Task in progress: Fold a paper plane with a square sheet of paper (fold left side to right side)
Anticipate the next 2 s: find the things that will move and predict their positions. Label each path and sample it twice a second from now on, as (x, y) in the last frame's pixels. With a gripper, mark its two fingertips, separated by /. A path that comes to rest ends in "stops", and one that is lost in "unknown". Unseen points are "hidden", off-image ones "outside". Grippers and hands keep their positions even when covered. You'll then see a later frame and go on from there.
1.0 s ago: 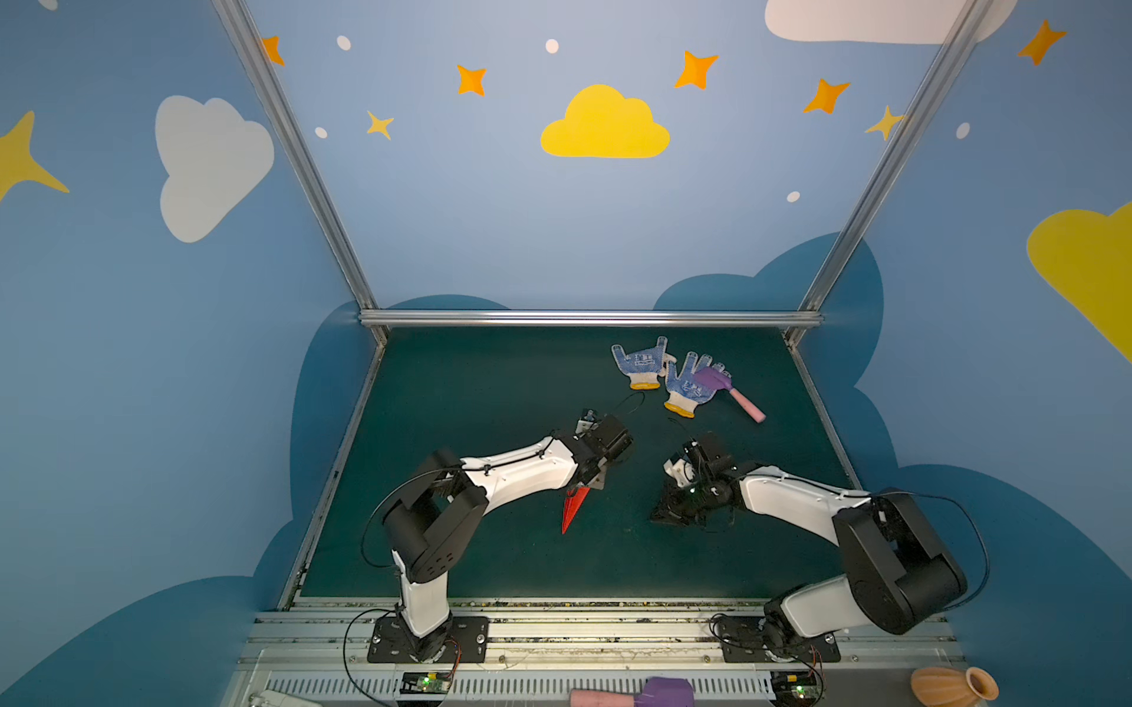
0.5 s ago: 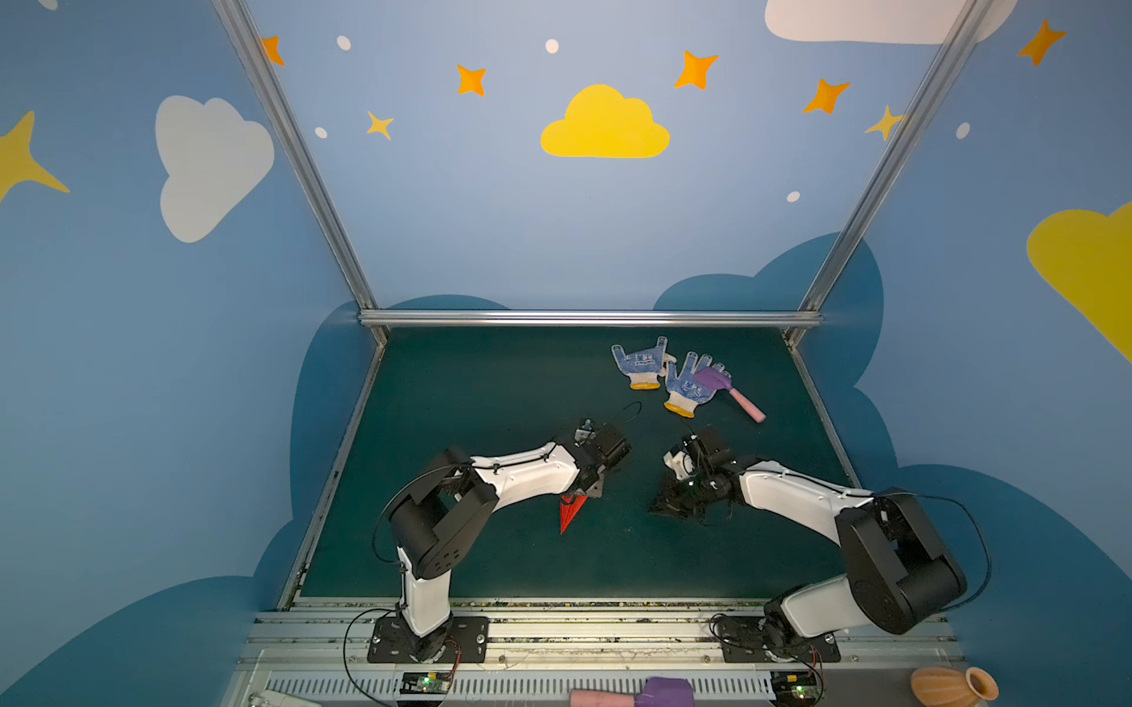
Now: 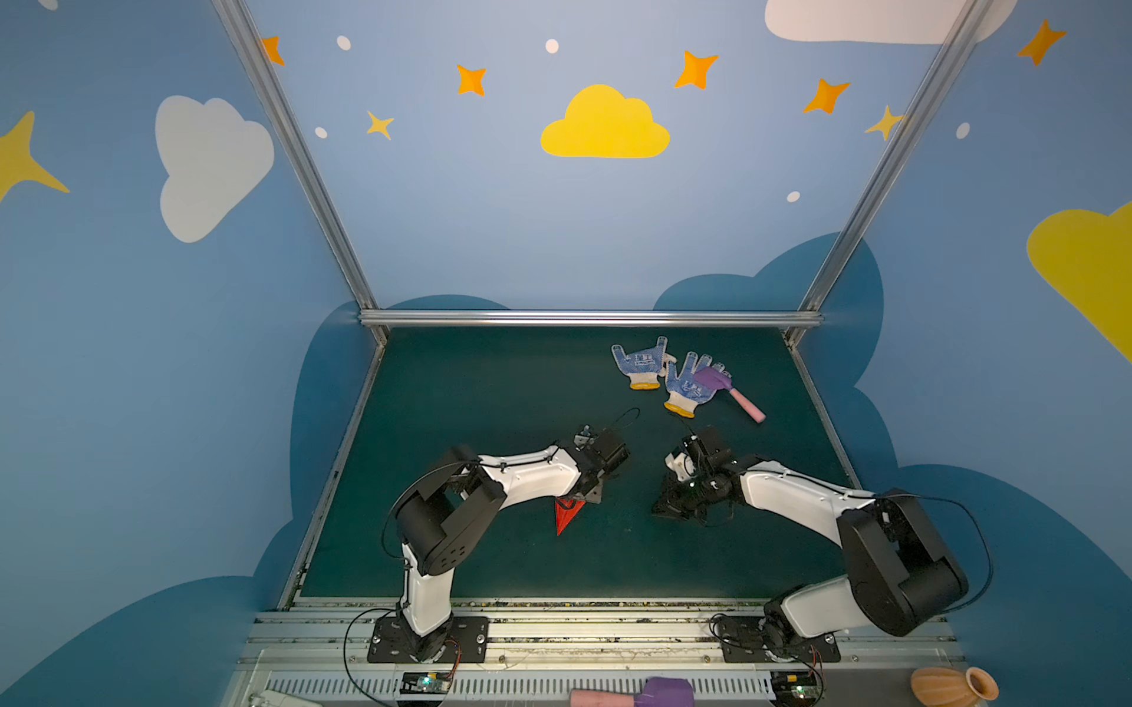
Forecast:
left gripper: (582, 498)/(578, 502) (615, 451)/(614, 463) (525, 410)/(525, 430) (503, 422)/(504, 439) (481, 434)/(483, 449)
right gripper: (651, 507)/(653, 514) (653, 491)/(654, 498) (718, 430)/(713, 454) (721, 433)/(717, 454) (724, 437)/(722, 453)

